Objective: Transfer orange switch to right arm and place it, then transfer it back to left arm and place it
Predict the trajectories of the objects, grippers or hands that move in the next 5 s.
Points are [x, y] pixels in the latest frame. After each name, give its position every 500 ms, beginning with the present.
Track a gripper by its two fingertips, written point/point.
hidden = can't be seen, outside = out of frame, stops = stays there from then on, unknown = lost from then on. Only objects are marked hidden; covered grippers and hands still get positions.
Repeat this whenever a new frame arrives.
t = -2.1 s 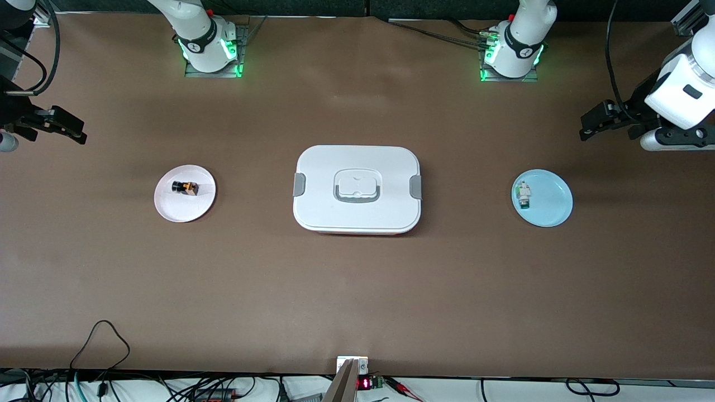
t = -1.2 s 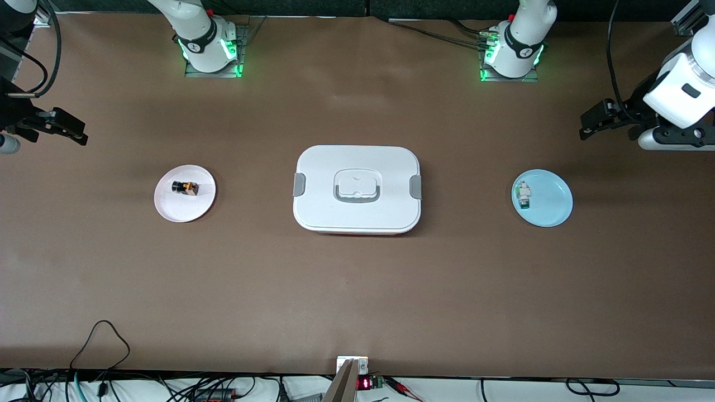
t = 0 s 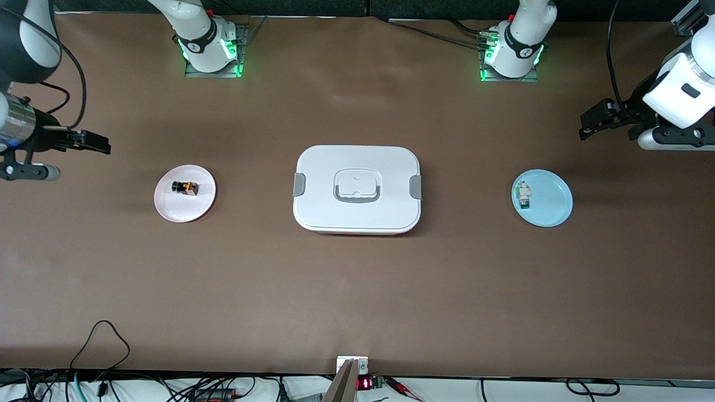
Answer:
robot's right gripper: [67, 147]/[107, 149] [91, 169]/[128, 171] [121, 188]/[155, 189] [150, 193]/[182, 191] [160, 189]/[190, 188] [164, 190]/[194, 190] [167, 190]/[196, 190] stops

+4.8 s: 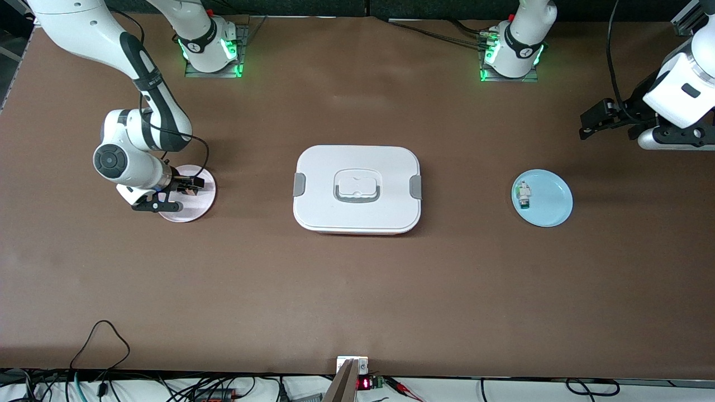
orange and black switch: [185, 188] [185, 188] [185, 188] [185, 188] [179, 186] [159, 183] [143, 176] [140, 169] [146, 163] [176, 160] [211, 150]
robot's right gripper: [170, 185]/[198, 186] [167, 185]/[194, 187] [168, 186]/[194, 187] [171, 187]/[192, 187] [162, 189]/[184, 188] [135, 187]/[161, 186] [121, 178]/[149, 175] [114, 178]/[143, 167] [131, 169]/[157, 152] [170, 173]/[189, 146] [212, 168]/[219, 134]

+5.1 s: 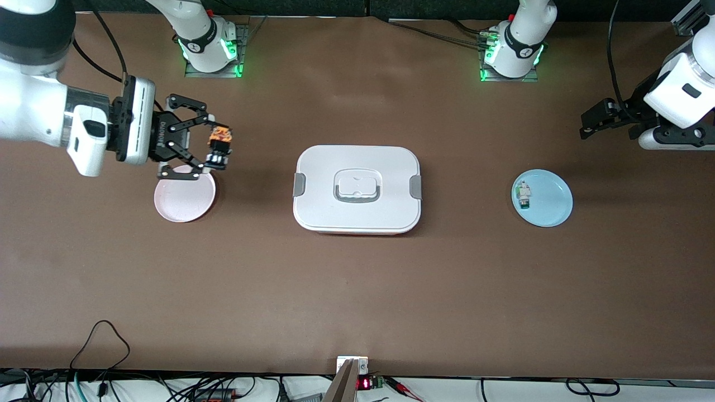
orange and black switch: [219, 147] [249, 146] [288, 148] [327, 150] [356, 152] [383, 147] [389, 147] [389, 147] [389, 147] [393, 147] [408, 147]
robot's left gripper: [582, 135]/[628, 135] [582, 134]/[627, 134] [543, 115]/[584, 120] [505, 111]/[527, 120] [487, 129]/[491, 137] [445, 140]/[441, 149] [412, 137]/[409, 148] [391, 136]/[390, 146] [385, 139]/[385, 143] stops
robot's right gripper: [222, 166]/[226, 132] [256, 163]/[255, 129] [296, 154]/[294, 117] [334, 168]/[335, 132] [364, 170]/[367, 135] [391, 164]/[393, 129] [394, 164]/[397, 130] [394, 164]/[397, 130] [395, 164]/[397, 129] [395, 164]/[397, 130] [390, 170]/[394, 124]

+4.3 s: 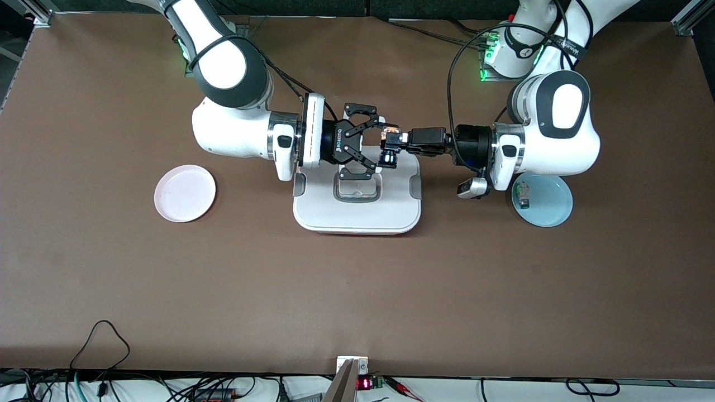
orange and black switch: [389, 147] [403, 147] [418, 147] [434, 147] [483, 160] [523, 180] [551, 195] stops
robot's left gripper: [385, 139]/[385, 143] [385, 139]/[385, 143] [392, 140]/[392, 143] [430, 140]/[434, 146] [487, 149]/[492, 159] [542, 164]/[543, 176] [563, 193]/[562, 203] [557, 192]/[556, 202] [550, 192]/[550, 202] [550, 193]/[550, 203] [554, 188]/[555, 213]
robot's right gripper: [395, 164]/[397, 130] [391, 169]/[395, 124] [378, 178]/[383, 132] [305, 206]/[312, 163] [222, 197]/[231, 157] [181, 187]/[199, 163] [143, 171]/[172, 162] [104, 158]/[142, 150] [50, 165]/[97, 163] [27, 138]/[69, 146] [24, 131]/[68, 136]

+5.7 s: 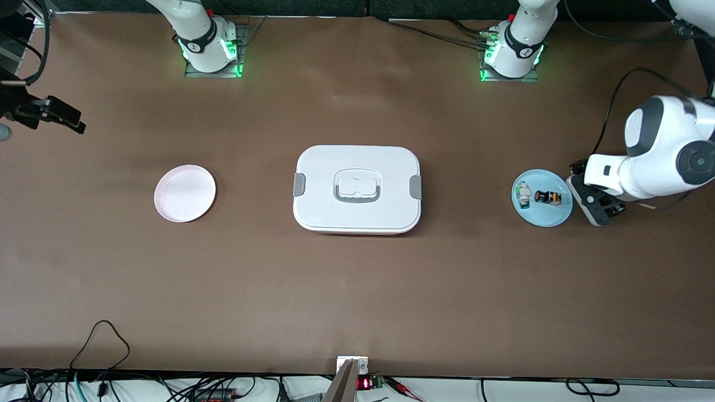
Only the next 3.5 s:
robot's left gripper: [571, 178]/[590, 206] [593, 157]/[628, 177] [600, 136]/[639, 146] [599, 127]/[642, 136] [597, 128]/[641, 137] [598, 125]/[645, 133] [592, 123]/[638, 131] [597, 133]/[643, 140]

